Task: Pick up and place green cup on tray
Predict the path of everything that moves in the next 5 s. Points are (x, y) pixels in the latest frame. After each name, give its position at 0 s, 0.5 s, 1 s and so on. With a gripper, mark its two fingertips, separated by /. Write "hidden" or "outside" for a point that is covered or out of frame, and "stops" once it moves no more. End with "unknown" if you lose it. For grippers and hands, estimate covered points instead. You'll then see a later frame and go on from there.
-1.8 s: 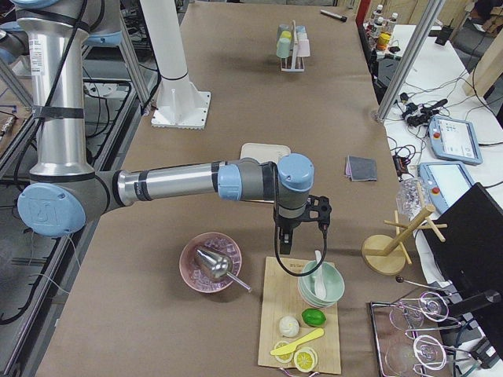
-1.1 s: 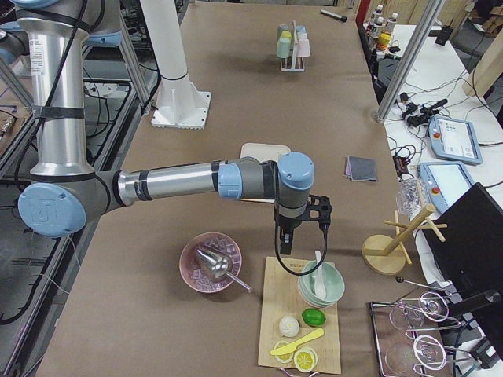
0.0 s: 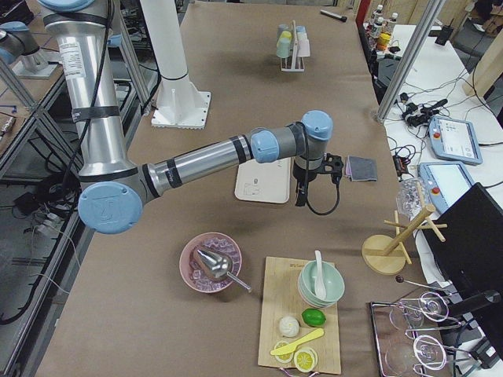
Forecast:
robot's left gripper: outside (279, 8)/(278, 12) (275, 13)/(275, 15) (271, 13)/(271, 13) (265, 22)/(267, 22) (258, 37)/(260, 39) (247, 51)/(247, 54) (245, 59)/(243, 65) (245, 52)/(243, 59) (248, 44)/(245, 53) (258, 32)/(250, 45)
robot's right gripper: (299, 186)/(299, 207) (295, 170)/(293, 189) (288, 171)/(286, 190) (284, 184)/(282, 203) (285, 186)/(283, 205) (280, 189)/(277, 206) (273, 191)/(270, 208) (269, 195)/(267, 206) (267, 198)/(265, 206) stops

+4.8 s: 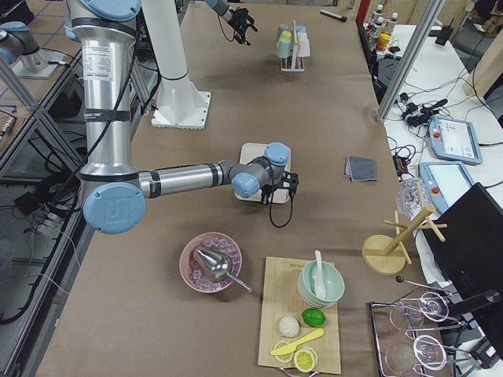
cream rectangular tray: (263, 173) (263, 173) (263, 173) (263, 173) (264, 173) (265, 173) (265, 170) (265, 165) (267, 150) (268, 134) (270, 119)
robot's left gripper: (252, 38)/(247, 50) (262, 25)/(255, 38) (264, 21)/(258, 30) (262, 25)/(260, 21) (260, 25)/(260, 17) (260, 20)/(259, 19) (260, 22)/(258, 21) (257, 28)/(257, 22) (253, 40)/(255, 31) (250, 56)/(252, 47) (254, 59)/(255, 52)
robot's right gripper: (265, 198)/(264, 205) (264, 200)/(263, 203) (263, 199)/(262, 207) (262, 202)/(262, 205) (262, 202)/(261, 204) (261, 202)/(261, 204) (261, 201)/(261, 202) (261, 191)/(261, 192) (263, 173)/(263, 174) (266, 164)/(265, 165) (269, 147)/(269, 148)

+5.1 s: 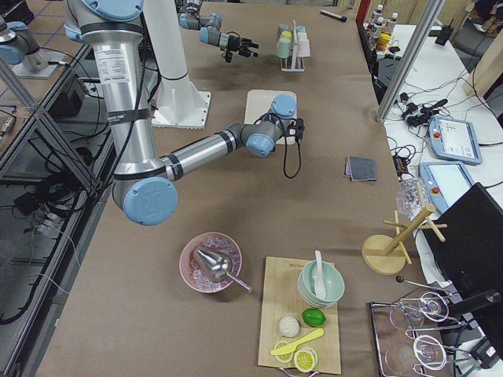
cream rectangular tray: (270, 116) (272, 109) (273, 102) (274, 102) (274, 103) (273, 105) stops
robot's left gripper: (255, 58)/(256, 51) (261, 54)/(261, 47) (264, 53)/(264, 46) (267, 55)/(266, 47) (269, 55)/(267, 48) (272, 57)/(270, 50) (276, 56)/(273, 48) (280, 58)/(277, 50) stops
robot's right gripper: (269, 144)/(269, 145) (271, 134)/(271, 135) (272, 126)/(272, 127) (274, 124)/(274, 125) (273, 126)/(273, 127) (273, 121)/(273, 130) (278, 119)/(277, 135) (282, 122)/(281, 139) (287, 129)/(288, 147) (285, 145)/(286, 165) (287, 165)/(289, 188)

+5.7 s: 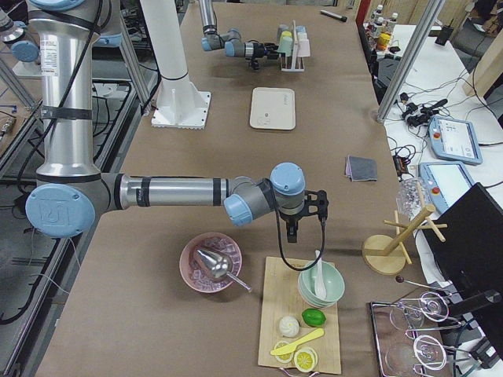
light green cup: (285, 46) (285, 44) (285, 40) (284, 35) (283, 26) (282, 20) (279, 22) (275, 31) (271, 40) (269, 47) (271, 49)
robot's left gripper: (282, 58)/(280, 52) (282, 56)/(280, 50) (281, 52)/(280, 46) (280, 46)/(279, 40) (279, 37)/(278, 30) (277, 29)/(277, 27) (275, 27)/(274, 32) (273, 28)/(270, 40) (271, 38)/(266, 51) (270, 44)/(265, 56) (271, 47)/(266, 59)
robot's right gripper: (294, 215)/(294, 240) (291, 225)/(290, 250) (284, 226)/(283, 252) (278, 230)/(277, 256) (272, 225)/(271, 251) (265, 229)/(264, 256) stops

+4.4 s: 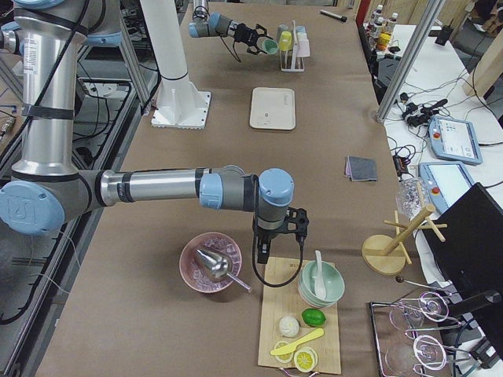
light green cup: (268, 46) (270, 49) (272, 51) (274, 54) (275, 54) (276, 53) (277, 50) (277, 48) (276, 46) stops
robot's left gripper: (270, 43)/(265, 55) (271, 46)/(265, 59) (274, 50)/(269, 61) (276, 51)/(271, 63) (276, 51)/(271, 63) (276, 52)/(271, 63) (276, 52)/(272, 63) (277, 42)/(274, 54) (276, 38)/(274, 51) (273, 41)/(271, 52) (270, 44)/(268, 54)

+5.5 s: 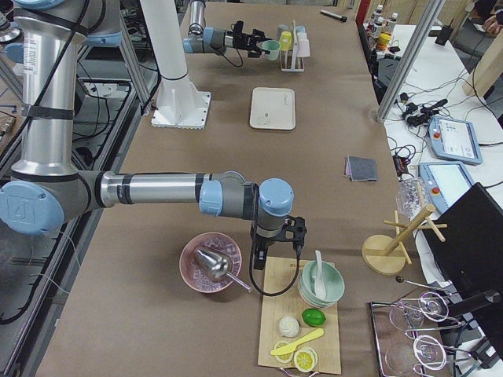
light green cup: (271, 50) (270, 50) (269, 50) (268, 50) (266, 49) (264, 48) (275, 62) (290, 77) (292, 86) (291, 92) (286, 96)
robot's left gripper: (270, 44)/(268, 54) (270, 46)/(268, 56) (269, 53)/(266, 62) (267, 48)/(266, 53) (264, 40)/(262, 43) (263, 44)/(262, 48) (271, 54)/(270, 59) (289, 70)/(290, 76) (294, 79)/(295, 86) (289, 87)/(290, 94) (284, 90)/(285, 97)

